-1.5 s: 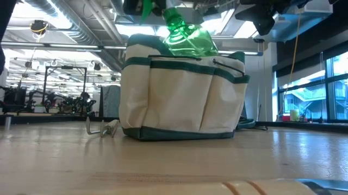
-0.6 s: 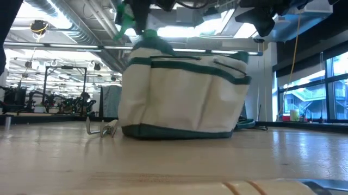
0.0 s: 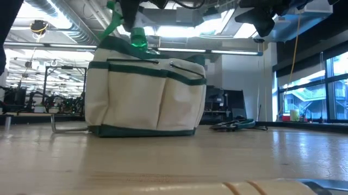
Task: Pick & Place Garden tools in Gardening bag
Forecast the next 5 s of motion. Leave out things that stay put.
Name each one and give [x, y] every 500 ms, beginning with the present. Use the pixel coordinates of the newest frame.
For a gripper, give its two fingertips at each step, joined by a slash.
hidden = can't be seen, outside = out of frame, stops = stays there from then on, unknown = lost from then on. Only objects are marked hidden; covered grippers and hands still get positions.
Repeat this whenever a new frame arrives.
green spray bottle: [142, 71] [147, 77] [152, 82] [154, 84] stops
robot's left gripper: [127, 31]/[128, 28] [129, 52]/[129, 50] [140, 57]/[140, 55] [141, 57]/[142, 55] [144, 58]/[144, 57] [144, 60]/[144, 58] [141, 64]/[143, 57] [154, 37]/[158, 26] [168, 29]/[172, 21] outside outside

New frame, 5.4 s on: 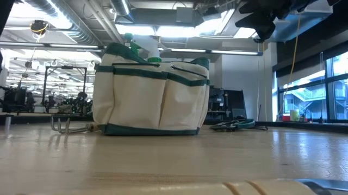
robot's left gripper: outside outside outside outside [110, 9]/[110, 9] [84, 44]/[84, 44] [74, 56]/[74, 56] [72, 56]/[72, 56] [84, 54]/[84, 53] [90, 56]/[90, 56] [95, 50]/[95, 50]
robot's right gripper: [239, 12]/[235, 25] [239, 12]/[235, 25] [239, 12]/[235, 25] [239, 12]/[235, 25] [237, 15]/[234, 27] [206, 26]/[206, 42] [229, 11]/[227, 31] [231, 60]/[233, 75] [221, 81]/[224, 91] [231, 92]/[231, 99] [249, 89]/[244, 98]

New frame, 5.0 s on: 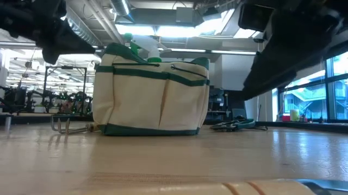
robot's left gripper: [95, 50]/[95, 50] [100, 42]/[100, 42] [87, 56]/[87, 55] [92, 68]/[92, 68] [103, 81]/[103, 81] [101, 86]/[101, 86] [102, 85]/[102, 85] [102, 70]/[102, 70] [106, 62]/[106, 62] [111, 38]/[111, 38] outside
robot's right gripper: [249, 89]/[244, 98] [339, 82]/[329, 86] [254, 61]/[260, 61] [240, 86]/[245, 85] [218, 87]/[222, 87] [213, 87]/[217, 88] [210, 85]/[214, 86] [210, 79]/[214, 81] [206, 67]/[209, 69] [196, 30]/[199, 34] outside/[204, 3]

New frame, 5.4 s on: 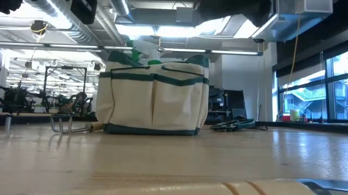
robot's right gripper: [201, 15]/[203, 21] [256, 61]/[260, 62] [269, 76]/[278, 73] [267, 91]/[280, 87] [249, 120]/[263, 118] [236, 120]/[249, 121] [236, 121]/[251, 122] [235, 121]/[247, 123] [239, 133]/[252, 134] [239, 134]/[252, 136] [245, 135]/[252, 136]

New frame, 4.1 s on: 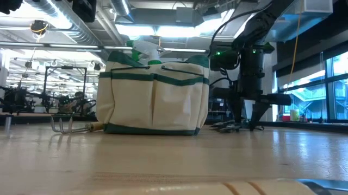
green-handled pruning shears: [234, 127] [238, 128] [241, 128] [243, 123] [242, 90] [239, 46] [237, 42] [217, 37] [224, 32] [230, 27] [223, 26]
robot's left gripper: outside outside outside outside outside outside [95, 7]/[95, 7] [99, 6]/[99, 6] [112, 4]/[112, 4] [128, 13]/[128, 13] [126, 11]/[126, 11]
robot's right gripper: [239, 134]/[252, 135] [239, 134]/[252, 136] [247, 135]/[251, 136] [244, 129]/[248, 129] [237, 93]/[241, 93] [236, 49]/[238, 51] [227, 42]/[227, 44] [211, 35]/[212, 37] [229, 12]/[227, 14] [244, 4]/[241, 5] [215, 15]/[213, 17]

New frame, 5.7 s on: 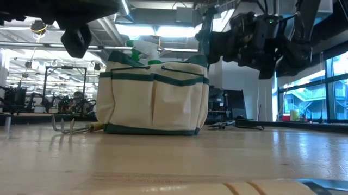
green-handled pruning shears: [206, 39] [207, 50] [214, 45] [211, 49] [203, 56] [196, 66] [196, 72] stops
robot's right gripper: [197, 34]/[195, 36] [199, 44]/[196, 46] [206, 37]/[204, 38] [203, 42]/[201, 43] [196, 41]/[194, 42] [189, 57]/[188, 58] [187, 70]/[186, 71] [186, 73]/[185, 74] [188, 71]/[185, 74] [189, 65]/[185, 67] [189, 57]/[185, 60]

